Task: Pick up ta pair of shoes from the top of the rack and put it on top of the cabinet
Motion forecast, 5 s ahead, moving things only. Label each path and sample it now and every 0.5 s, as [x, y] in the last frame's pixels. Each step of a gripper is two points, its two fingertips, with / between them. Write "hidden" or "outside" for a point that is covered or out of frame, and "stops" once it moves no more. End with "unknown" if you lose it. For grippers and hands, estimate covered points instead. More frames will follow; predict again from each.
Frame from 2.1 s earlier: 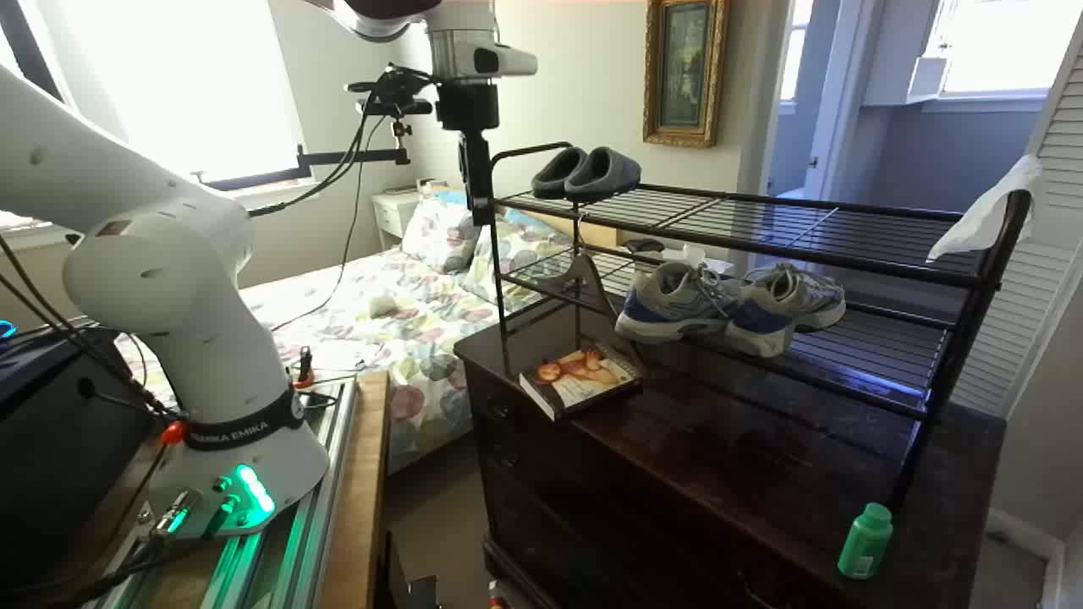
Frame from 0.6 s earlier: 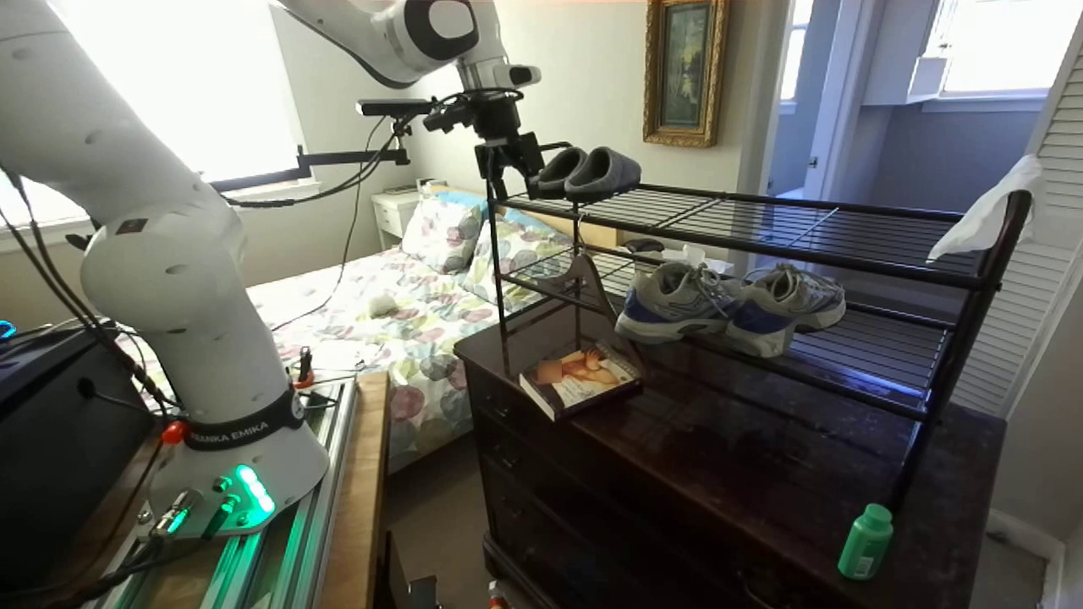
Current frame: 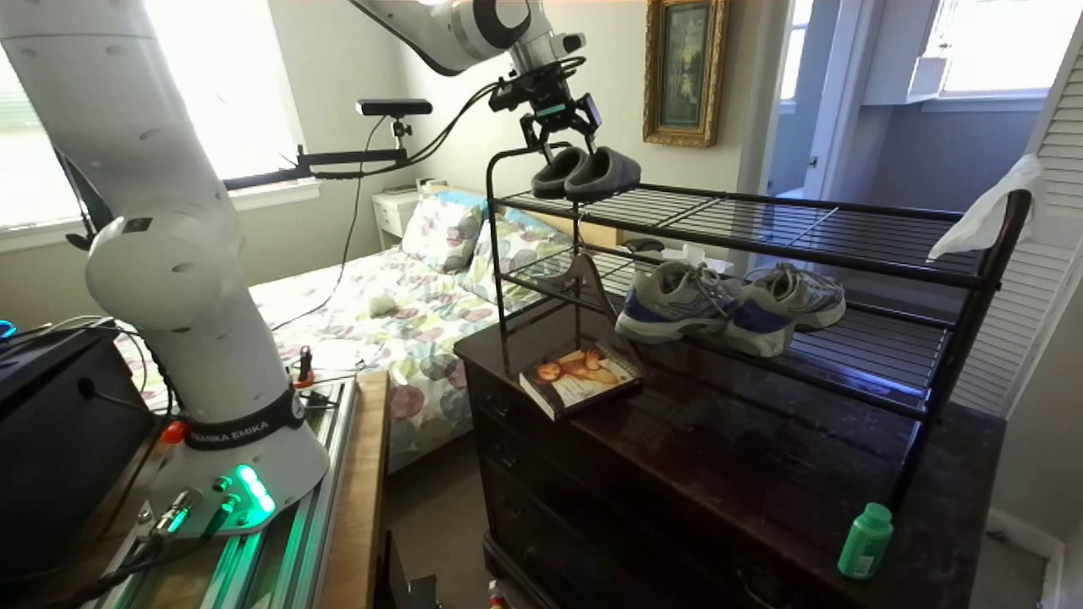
gray slipper: [563, 173] [563, 173] [563, 173] [563, 173] [563, 173] [567, 173] [569, 165] [562, 128] [550, 115] [545, 171] [500, 275]
gray slipper: [602, 174] [602, 174] [602, 174] [602, 174] [602, 174] [605, 175] [605, 164] [595, 115] [583, 93] [566, 168] [518, 285]
gripper: [593, 153]/[555, 164] [584, 161]/[545, 168] [599, 171]/[561, 176] [600, 179]/[563, 183] [598, 168]/[568, 171] [598, 173]/[587, 174] [593, 172]/[590, 172] [584, 112]/[580, 113] [584, 76]/[580, 78] [575, 162]/[571, 164] [522, 293]/[518, 291]

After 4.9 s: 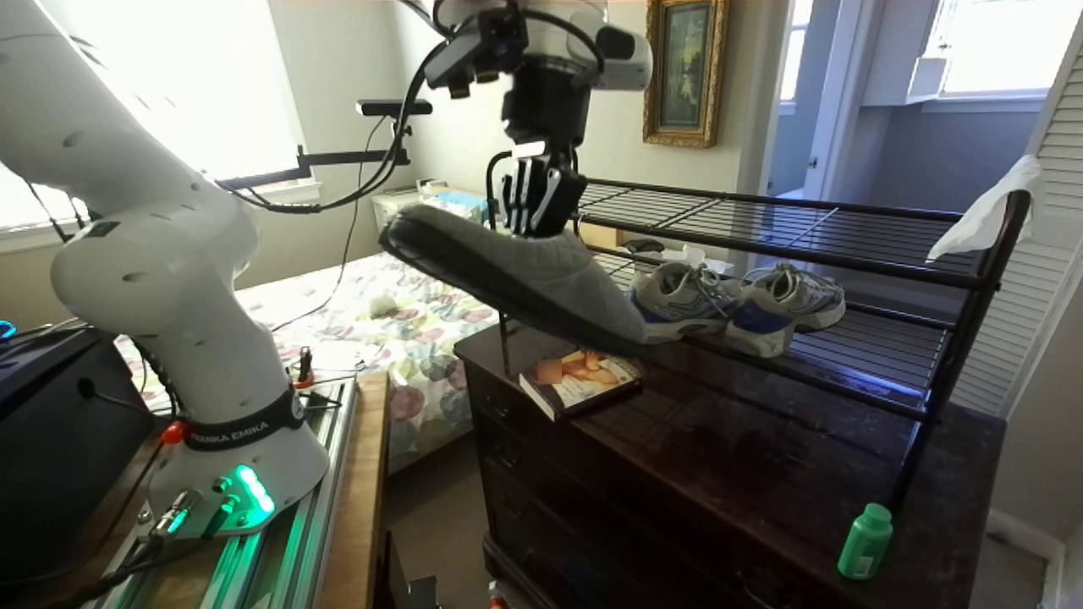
gray slipper: [501, 271] [494, 302] [484, 344] [499, 377] [514, 393] [551, 470] [590, 463] [630, 435] [621, 459] [676, 429] [702, 424]
gray slipper: [520, 281] [511, 315] [516, 378] [538, 438] [550, 458] [599, 527] [644, 509] [688, 470] [672, 507] [732, 462] [759, 453]
gripper: [529, 277]/[525, 276] [514, 316]/[511, 314] [521, 358]/[517, 355] [553, 409]/[548, 403] [553, 418]/[549, 412] [595, 491]/[589, 485] [629, 474]/[623, 470] [666, 435]/[661, 432] [651, 476]/[646, 472] [711, 426]/[706, 422] [733, 425]/[728, 422]

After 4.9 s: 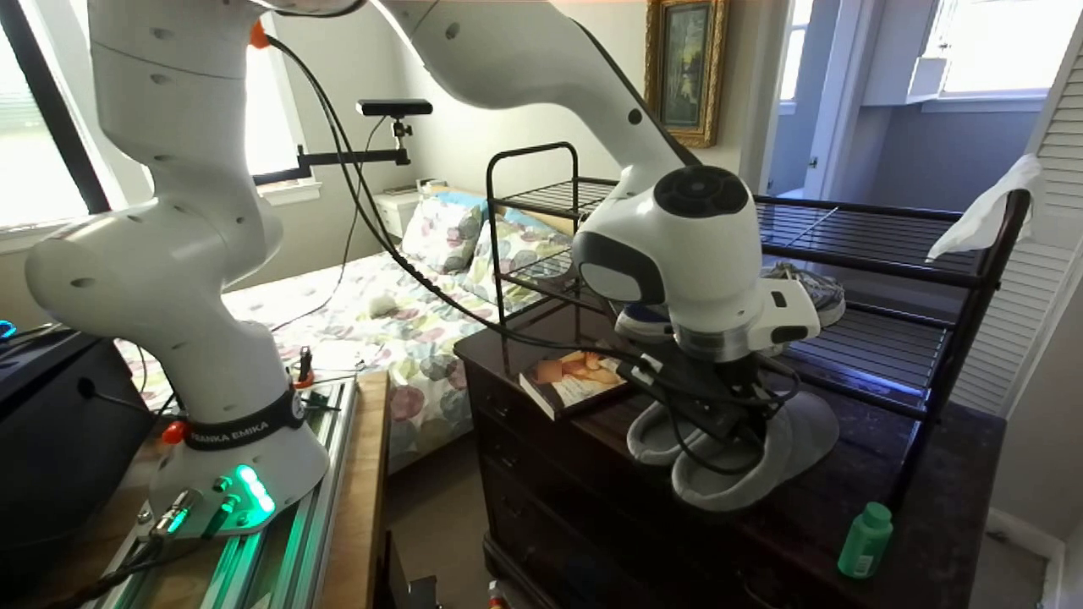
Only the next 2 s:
gripper: [732, 425]/[727, 422] [741, 427]/[736, 424] [754, 424]/[738, 414] [767, 450]/[721, 419] [686, 475]/[633, 423]

